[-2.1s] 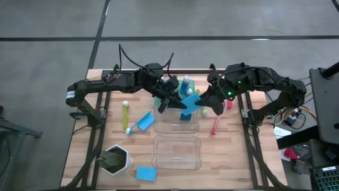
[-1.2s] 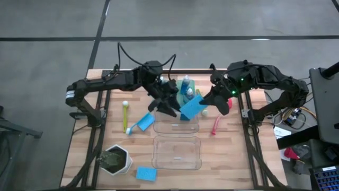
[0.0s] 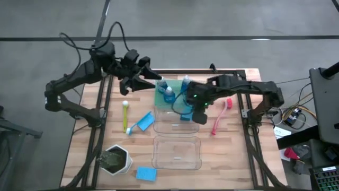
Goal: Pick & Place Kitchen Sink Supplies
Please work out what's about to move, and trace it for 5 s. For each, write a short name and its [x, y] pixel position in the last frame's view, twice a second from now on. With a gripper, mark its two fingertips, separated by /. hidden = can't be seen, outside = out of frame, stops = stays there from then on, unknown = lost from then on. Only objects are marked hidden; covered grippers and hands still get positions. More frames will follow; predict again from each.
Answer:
blue sponge: [189, 109] [185, 114] [185, 118] [185, 122] [184, 125] stops
robot's left gripper: [161, 79]/[155, 86] [159, 78]/[154, 85] [159, 78]/[154, 86] [159, 78]/[154, 86] [159, 78]/[154, 86] [159, 78]/[154, 86] [159, 78]/[154, 86] [159, 78]/[154, 86] [159, 78]/[154, 86] [159, 83]/[155, 90] [153, 92]/[152, 98]
robot's right gripper: [192, 111]/[192, 110] [188, 114]/[188, 113] [185, 121]/[185, 120] [185, 123]/[185, 122] [185, 126]/[185, 125] [184, 125]/[184, 124] [185, 125]/[185, 124] [185, 125]/[185, 123] [185, 126]/[185, 122] [186, 124]/[186, 119] [186, 114]/[187, 109]

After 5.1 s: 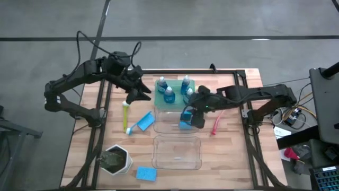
blue dish brush: [138, 123] [138, 123] [138, 123] [138, 123] [138, 123] [138, 121] [137, 119] [136, 117] [141, 114] [153, 121] [167, 133]
robot's left gripper: [150, 93]/[150, 99] [138, 97]/[142, 103] [133, 110]/[137, 115] [135, 116]/[140, 121] [135, 118]/[139, 123] [135, 121]/[137, 123] [136, 121]/[137, 122] [134, 118]/[134, 119] [138, 112]/[138, 113] [149, 121]/[149, 122] [165, 134]/[165, 134]
robot's right gripper: [187, 111]/[188, 106] [190, 101]/[191, 97] [190, 100]/[191, 96] [190, 100]/[191, 96] [190, 98]/[192, 95] [190, 98]/[192, 95] [190, 98]/[192, 95] [190, 98]/[191, 95] [191, 97]/[193, 95] [196, 107]/[197, 104] [204, 110]/[205, 106]

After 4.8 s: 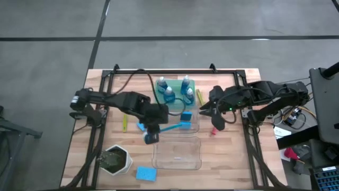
blue dish brush: [163, 131] [175, 136] [177, 142] [177, 145] stops
robot's left gripper: [158, 131]/[158, 132] [171, 136]/[171, 136] [174, 142]/[174, 143] [174, 144]/[174, 145] [174, 145]/[174, 146] [175, 146]/[174, 146] [173, 146]/[173, 147] stops
robot's right gripper: [200, 114]/[200, 110] [210, 102]/[211, 100] [215, 97]/[215, 94] [217, 93]/[217, 91] stops

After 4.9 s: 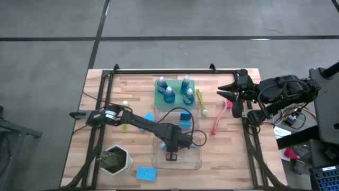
robot's left gripper: [174, 145]/[173, 149] [172, 140]/[172, 144] [173, 119]/[174, 123] [165, 98]/[167, 102] [141, 88]/[142, 92] [136, 106]/[135, 110] [135, 121]/[134, 124] [141, 124]/[138, 130] [140, 124]/[137, 129] [141, 126]/[139, 129] [141, 127]/[141, 127]
robot's right gripper: [217, 92]/[217, 89] [217, 92]/[217, 89] [219, 92]/[220, 91] [211, 91]/[215, 89] [208, 85]/[214, 83] [204, 86]/[210, 84] stops

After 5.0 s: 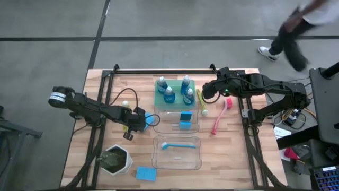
blue sponge: [146, 121] [149, 118] [151, 116] [154, 113] [156, 110] [159, 107] [160, 105] [160, 103] [160, 103] [161, 102] [167, 100]
robot's left gripper: [141, 127]/[141, 127] [137, 127]/[137, 127] [137, 122]/[137, 122] [148, 116]/[148, 116] [145, 105]/[145, 105] [152, 111]/[152, 111] [148, 108]/[148, 108] [149, 108]/[149, 108] [148, 108]/[148, 108] [150, 105]/[150, 105] [147, 101]/[143, 104]
robot's right gripper: [205, 84]/[211, 82] [203, 79]/[207, 76] [196, 80]/[199, 76] [187, 89]/[188, 83] [183, 95]/[180, 86] [175, 102]/[170, 93] [178, 101]/[171, 94] [171, 102]/[164, 93] [169, 101]/[165, 95] [169, 100]/[167, 98] [174, 100]/[172, 99]

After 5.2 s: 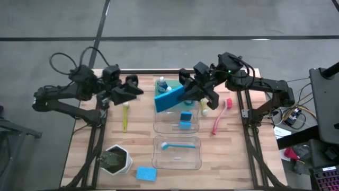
blue sponge: [169, 99] [167, 95] [172, 101] [171, 107] [170, 105] [172, 108] [170, 109] [169, 110] stops
robot's left gripper: [143, 93]/[137, 97] [137, 78]/[131, 83] [137, 79]/[133, 84] [139, 84]/[134, 89] [137, 85]/[132, 90] [137, 86]/[132, 91] stops
robot's right gripper: [177, 97]/[176, 96] [174, 94]/[174, 93] [177, 101]/[177, 100] [174, 106]/[174, 105] [173, 104]/[173, 103] [174, 109]/[174, 108] [171, 110]/[171, 109] [171, 112]/[171, 111] [170, 112]/[170, 111] [170, 114]/[170, 111] [170, 115]/[170, 112]

